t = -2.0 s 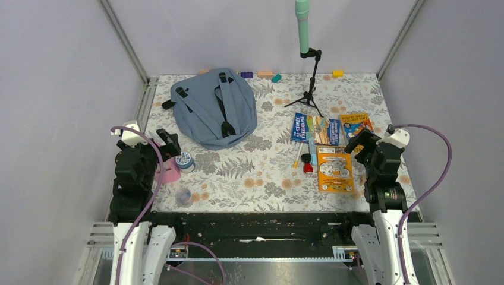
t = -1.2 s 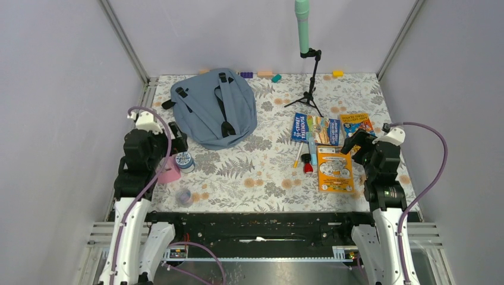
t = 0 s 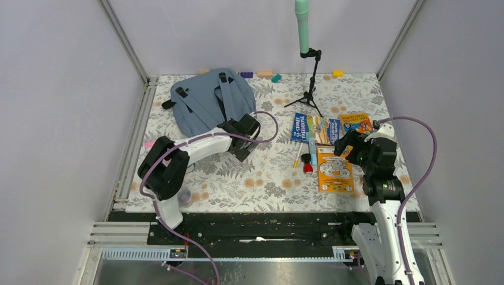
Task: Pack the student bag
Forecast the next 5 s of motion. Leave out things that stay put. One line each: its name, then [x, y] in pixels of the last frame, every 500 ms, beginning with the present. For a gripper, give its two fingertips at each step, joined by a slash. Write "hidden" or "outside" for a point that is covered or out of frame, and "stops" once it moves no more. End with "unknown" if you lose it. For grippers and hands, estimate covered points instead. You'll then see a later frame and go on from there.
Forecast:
blue-grey backpack: [213, 108] [213, 108] [213, 106] [223, 103] [237, 109] [244, 133] [243, 150] [242, 151] [240, 152] [243, 149] [256, 139]
robot's left gripper: [221, 140]/[237, 154] [224, 138]/[232, 145] [227, 134]/[227, 134] [231, 96]/[232, 96] [242, 93]/[242, 93] [242, 91]/[242, 91] [230, 97]/[230, 97] [226, 97]/[226, 97] [222, 100]/[222, 100] [215, 108]/[215, 108] [217, 142]/[217, 142]
robot's right gripper: [336, 142]/[357, 148] [336, 141]/[357, 147] [336, 141]/[358, 147] [323, 140]/[342, 144] [282, 141]/[299, 136] [282, 129]/[303, 125] [275, 145]/[292, 148] [267, 143]/[279, 149] [252, 135]/[264, 141] [260, 134]/[260, 134] [259, 120]/[259, 120]

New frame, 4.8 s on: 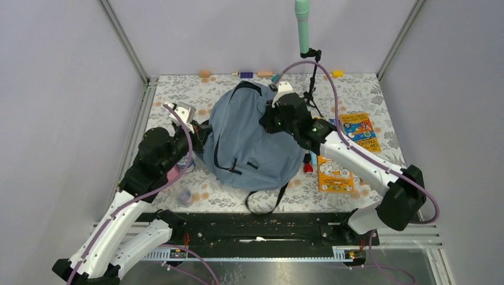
blue-grey backpack: [252, 138] [260, 142] [259, 149] [258, 154] [258, 153] stops
red and black stamp: [307, 163] [310, 160] [313, 156] stops
robot's left gripper: [213, 127]/[213, 127] [224, 157]/[224, 157] [209, 162]/[227, 166] [213, 154]/[231, 165] [249, 161]/[264, 175] [269, 173]/[280, 180] [268, 174]/[276, 180] [267, 174]/[273, 178] [269, 176]/[269, 176] [268, 167]/[268, 167] [268, 164]/[268, 164]
robot's right gripper: [261, 121]/[261, 121] [254, 124]/[254, 124] [246, 126]/[257, 119] [252, 124]/[272, 115] [301, 137]/[324, 138] [312, 150]/[334, 155] [314, 149]/[336, 154] [314, 149]/[336, 154] [313, 150]/[335, 155] [294, 168]/[309, 174] [278, 170]/[290, 175]

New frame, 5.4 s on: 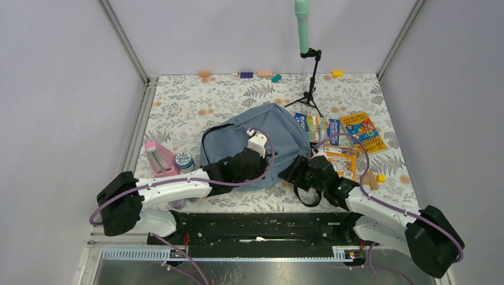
blue-grey backpack: [256, 148] [260, 143] [264, 138] [270, 134] [271, 134] [265, 138] [263, 142] [263, 142] [263, 142] [263, 146] [265, 150]
robot's left gripper: [267, 163]/[267, 163] [264, 160]/[264, 160] [254, 158]/[254, 158] [238, 153]/[238, 153] [219, 143]/[219, 143] [223, 146]/[223, 146] [231, 146]/[231, 146] [227, 145]/[227, 145] [227, 145]/[227, 145] [224, 142]/[224, 142] [215, 135]/[215, 135]
robot's right gripper: [279, 174]/[289, 179] [284, 168]/[284, 168] [293, 154]/[293, 154] [301, 151]/[301, 151] [302, 152]/[302, 152] [296, 150]/[313, 149] [257, 162]/[270, 149] [229, 164]/[240, 150] [235, 156]/[235, 156] [240, 157]/[240, 157] [253, 160]/[253, 160]

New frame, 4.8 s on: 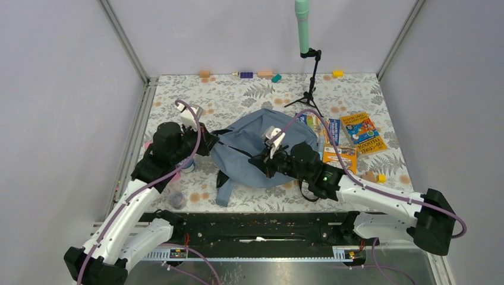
blue-grey backpack: [264, 149] [266, 153] [267, 157] [268, 160] [268, 167] [269, 170] [269, 171] [267, 171] [261, 167] [253, 159] [250, 158]
robot's left gripper: [218, 137]/[218, 137] [205, 131]/[205, 131] [210, 136]/[210, 136] [210, 140]/[218, 138] [212, 134]/[229, 142] [231, 158]/[246, 171] [217, 158]/[237, 157] [222, 160]/[234, 159] [221, 161]/[221, 161] [220, 173]/[220, 173] [216, 167]/[233, 166]
robot's right gripper: [249, 159]/[249, 159] [261, 161]/[261, 161] [263, 166]/[263, 166] [262, 168]/[262, 168] [266, 174]/[267, 170] [282, 179]/[299, 171] [300, 179]/[320, 184] [299, 181]/[313, 185] [296, 168]/[296, 168] [278, 139]/[278, 139] [261, 132]/[280, 128]

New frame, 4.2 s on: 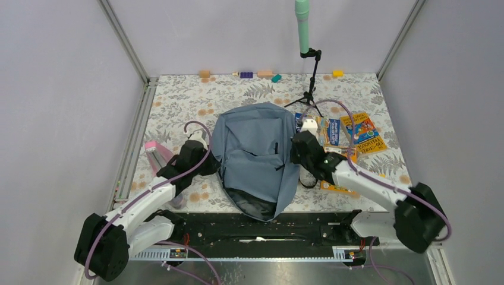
blue-grey backpack: [255, 160] [252, 159] [248, 158] [245, 156] [243, 156] stops
robot's left gripper: [220, 165]/[220, 165] [214, 173]/[227, 170] [220, 159]/[240, 163] [238, 174]/[252, 191] [245, 182]/[257, 201] [247, 187]/[252, 194] [249, 178]/[249, 178] [235, 150]/[235, 150] [219, 126]/[219, 126] [223, 131]/[223, 131] [225, 134]/[226, 134]
robot's right gripper: [291, 151]/[291, 151] [267, 134]/[273, 133] [273, 123]/[294, 121] [311, 146]/[333, 151] [312, 162]/[332, 169] [292, 172]/[311, 176] [279, 174]/[295, 176] [290, 178]/[290, 178] [292, 180]/[292, 180] [290, 166]/[311, 169] [325, 153]/[347, 160]

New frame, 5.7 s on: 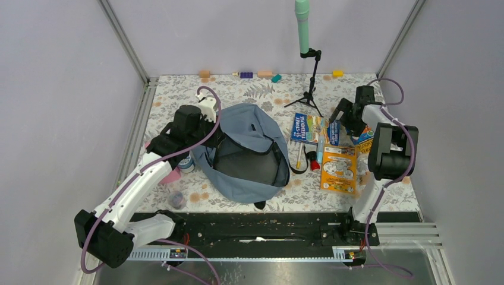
blue paperback book: [316, 129] [311, 128] [306, 126] [306, 123] [307, 123] [313, 131] [319, 140] stops
light blue marker: [320, 148] [317, 148] [312, 149] [311, 150] [311, 150] hidden hidden hidden hidden hidden hidden
robot's left gripper: [224, 136]/[225, 136] [225, 136]/[225, 136] [224, 136]/[226, 136] [225, 130]/[244, 138] [271, 137]/[288, 144] [296, 140]/[310, 158] [302, 136]/[317, 154] [282, 131]/[301, 139] [296, 147]/[312, 145] stops
robot's right gripper: [330, 123]/[347, 133] [326, 125]/[337, 133] [328, 126]/[328, 126] [325, 116]/[325, 116] [323, 119]/[323, 119] [324, 120]/[324, 120] [325, 119]/[326, 119] [314, 129]/[335, 133] [323, 124]/[341, 128] [314, 133]/[329, 138] [317, 133]/[322, 134]

